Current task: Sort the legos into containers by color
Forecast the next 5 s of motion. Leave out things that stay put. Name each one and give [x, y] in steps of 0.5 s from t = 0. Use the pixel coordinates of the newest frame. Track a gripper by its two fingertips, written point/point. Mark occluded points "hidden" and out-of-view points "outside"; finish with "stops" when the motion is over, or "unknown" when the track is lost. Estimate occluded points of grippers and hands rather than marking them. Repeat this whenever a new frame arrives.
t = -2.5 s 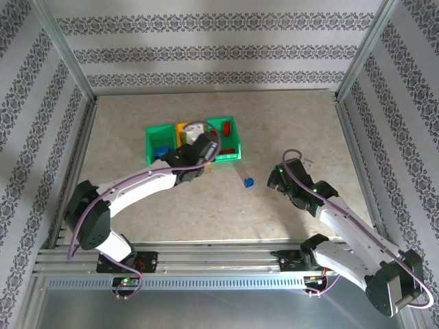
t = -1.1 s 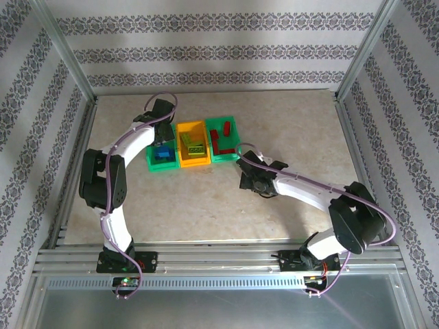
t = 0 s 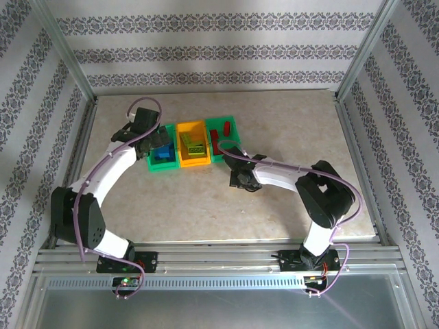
robot's left gripper: [136, 144]/[161, 137] [120, 155]/[145, 145] [115, 164]/[140, 153] [118, 167]/[143, 156] [121, 166]/[145, 155] [121, 166]/[145, 155] [124, 165]/[147, 153] stops
robot's right gripper: [237, 182]/[249, 184] [239, 179]/[242, 179] [193, 146]/[197, 146] [169, 138]/[172, 138] [159, 137]/[172, 133] [180, 135]/[198, 130] [251, 160]/[270, 163] [279, 174]/[301, 185] [276, 173]/[296, 183] [270, 166]/[285, 173] [267, 160]/[278, 165]

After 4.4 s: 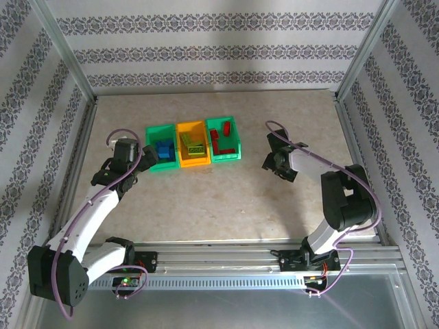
small blue lego brick: hidden hidden hidden [270, 163] hidden hidden hidden [156, 149] stops
robot's left gripper: [125, 164]/[149, 153] [125, 164]/[148, 152] [124, 163]/[147, 152] [124, 165]/[147, 154] [122, 171]/[145, 159] [124, 176]/[147, 164] [125, 177]/[147, 165] [125, 177]/[147, 165] [124, 176]/[146, 165] [118, 170]/[142, 160] [114, 163]/[139, 157]
robot's right gripper: [271, 167]/[287, 175] [266, 160]/[279, 165] [268, 160]/[275, 162] [266, 161]/[271, 163] [232, 140]/[237, 140] [181, 124]/[187, 123] [160, 130]/[165, 128] [158, 133]/[169, 128] [183, 133]/[200, 128] [256, 144]/[281, 146] [296, 150]/[322, 158]

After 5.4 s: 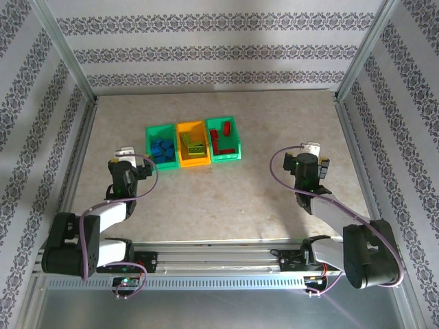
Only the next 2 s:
robot's left gripper: [120, 159]/[144, 157] [132, 158]/[155, 159] [133, 149]/[156, 151] stops
robot's right gripper: [294, 154]/[319, 159] [291, 147]/[315, 151] [290, 151]/[314, 154] [284, 148]/[307, 148] [284, 148]/[307, 148]

